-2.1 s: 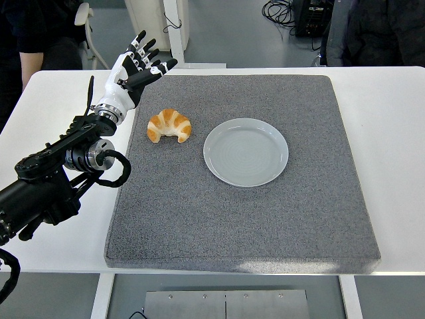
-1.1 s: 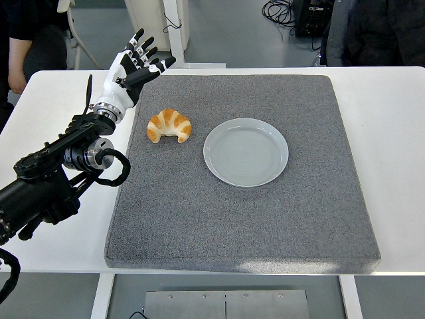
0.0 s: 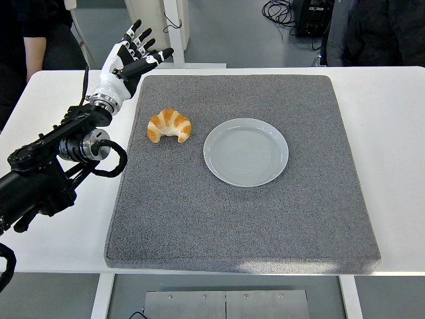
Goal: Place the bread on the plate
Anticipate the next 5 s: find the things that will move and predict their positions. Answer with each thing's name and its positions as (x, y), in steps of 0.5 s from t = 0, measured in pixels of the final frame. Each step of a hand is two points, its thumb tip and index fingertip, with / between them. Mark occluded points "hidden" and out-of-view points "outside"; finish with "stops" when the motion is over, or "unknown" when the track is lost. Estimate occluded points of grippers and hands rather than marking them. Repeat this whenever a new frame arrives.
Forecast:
golden croissant: (169, 126) (169, 126) (169, 126) (169, 126) (169, 126) (169, 126) (169, 125) (170, 119) (157, 84) (157, 24) (212, 2)
white and black robot hand: (172, 50)/(139, 21) (169, 40)/(140, 1) (155, 109)/(156, 58) (157, 135)/(168, 81) (171, 139)/(181, 91) (177, 141)/(188, 96) (178, 142)/(188, 106) (178, 134)/(188, 110) (165, 98)/(175, 74) (166, 33)/(177, 17) (220, 8)/(235, 0)

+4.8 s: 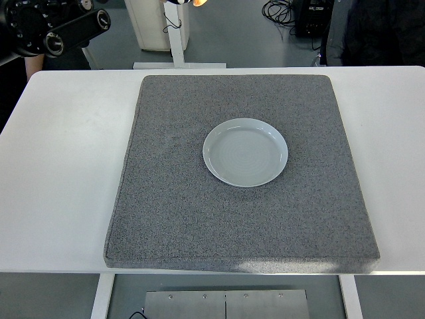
golden croissant: (183, 0) (258, 5) (279, 50) (284, 97) (267, 132) (256, 144) (242, 148) (236, 151) (234, 154) (233, 153) (236, 149)
white and black robot hand: (192, 0)/(203, 0) (265, 20)/(285, 1) (283, 66)/(308, 39) (286, 112)/(311, 83) (269, 146)/(292, 120) (258, 157)/(279, 132) (244, 161)/(265, 136) (239, 164)/(258, 139) (237, 166)/(255, 141) (237, 166)/(258, 140) (241, 163)/(265, 125)

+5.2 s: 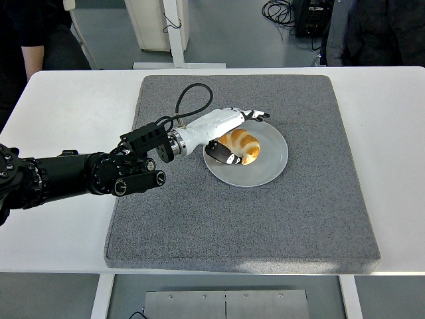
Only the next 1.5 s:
white and black robot hand: (243, 161)/(268, 116) (247, 127)/(261, 68) (213, 45)/(193, 10) (182, 29)/(152, 0)

